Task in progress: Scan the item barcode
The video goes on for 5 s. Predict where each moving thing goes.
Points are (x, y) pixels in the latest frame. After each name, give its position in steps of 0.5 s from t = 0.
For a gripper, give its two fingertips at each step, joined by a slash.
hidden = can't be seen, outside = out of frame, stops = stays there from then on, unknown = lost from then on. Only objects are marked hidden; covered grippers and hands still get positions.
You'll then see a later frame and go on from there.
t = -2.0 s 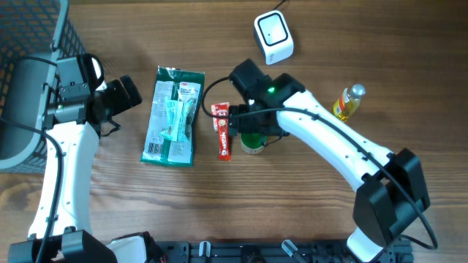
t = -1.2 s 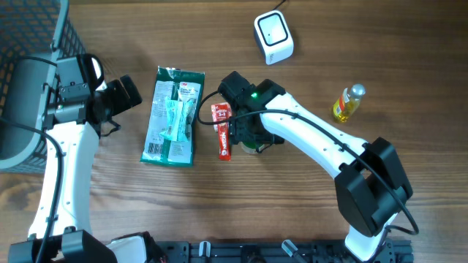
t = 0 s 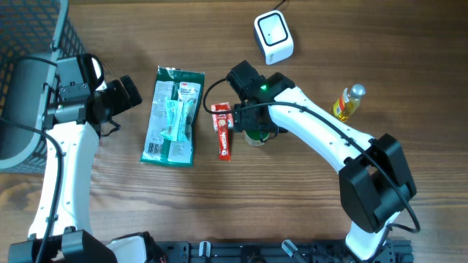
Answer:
green-lidded jar: (256, 133) (256, 133) (256, 133) (256, 133) (263, 131) (262, 131) (265, 125) (279, 85) (278, 35) (271, 18) (268, 8)
robot's right gripper: (244, 125)/(274, 125) (241, 129)/(275, 129) (241, 128)/(272, 128) (243, 131)/(269, 131) (261, 123)/(282, 127) (249, 129)/(266, 143) (256, 119)/(275, 130) (270, 75)/(293, 73) (273, 36)/(298, 27) (262, 22)/(283, 9) outside

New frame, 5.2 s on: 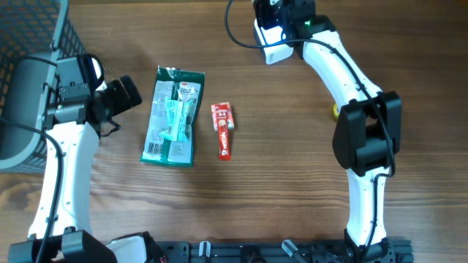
green-lidded jar: (268, 7) (296, 18) (299, 119) (298, 119) (298, 120) (319, 121) (327, 120) stops
robot's right gripper: (255, 5)/outside (285, 39)/(311, 32) (290, 119)/(313, 116) (285, 105)/(311, 102) (257, 109)/(271, 106) (294, 116)/(309, 114) (240, 129)/(255, 126) (207, 142)/(224, 139) (212, 142)/(222, 140) (216, 148)/(226, 146) (218, 146)/(227, 144)

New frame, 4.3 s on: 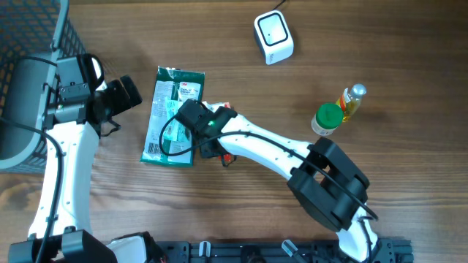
red stick sachet: (224, 134) (227, 130) (229, 126) (232, 123) (204, 125) (215, 110) (243, 94) (255, 88) (261, 77) (280, 51) (291, 63)
robot's right gripper: (216, 146)/(225, 144) (217, 148)/(226, 146) (219, 146)/(227, 144) (229, 134)/(229, 134) (211, 130)/(211, 130) (228, 121)/(228, 121) (250, 114)/(250, 114) (267, 115)/(267, 115) (266, 103)/(266, 103) (289, 62)/(289, 62) (288, 39)/(288, 39)

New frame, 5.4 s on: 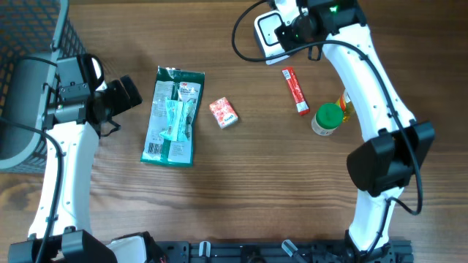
red stick sachet: (295, 91) (295, 91) (295, 91) (295, 91) (295, 91) (304, 68) (319, 28) hidden (290, 35) (292, 55) (295, 102)
robot's right gripper: (288, 37)/(288, 36) (297, 93)/(309, 88) (297, 105)/(306, 102) (297, 101)/(310, 97) (299, 103)/(306, 101) (300, 104)/(301, 104) (326, 36)/(327, 35) (309, 31)/(309, 30) (296, 45)/(297, 44) (315, 43)/(315, 42) (299, 120)/(300, 120)

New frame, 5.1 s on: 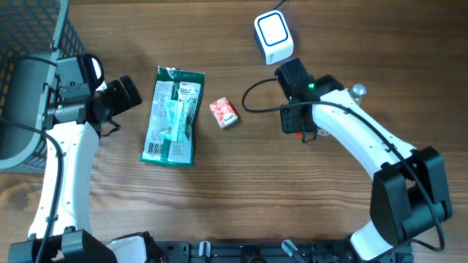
red stick sachet: (295, 114) (302, 128) stops
small red and white packet: (224, 113) (224, 113) (224, 113) (224, 113) (223, 113) (236, 108) (258, 98) (272, 79) (282, 54) (292, 30) hidden
robot's right gripper: (299, 124)/(300, 124) (304, 141)/(320, 140) (256, 104)/(269, 101) (230, 104)/(239, 97) (226, 112)/(233, 107) (231, 111)/(231, 111) (271, 91)/(271, 92) (275, 93)/(275, 93) (275, 93)/(275, 93) (317, 19)/(318, 19) (286, 15)/(286, 14)

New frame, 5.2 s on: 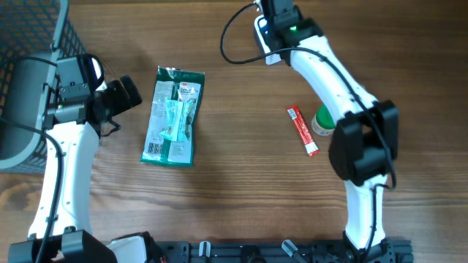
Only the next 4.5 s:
small red and white packet: hidden hidden (301, 130) (302, 142) hidden (303, 147) stops
small light teal packet: (176, 121) (176, 121) (176, 121) (176, 121) (176, 121) (176, 121) (175, 121) (188, 111) (218, 115) (228, 141)
robot's right gripper: (284, 24)/(284, 24) (284, 30)/(284, 30) (310, 106)/(311, 105) (261, 117)/(275, 115) (179, 108)/(194, 105) (178, 117)/(188, 117) (180, 118)/(188, 118) (194, 113)/(195, 113) (229, 112)/(229, 112) (236, 135)/(240, 136)

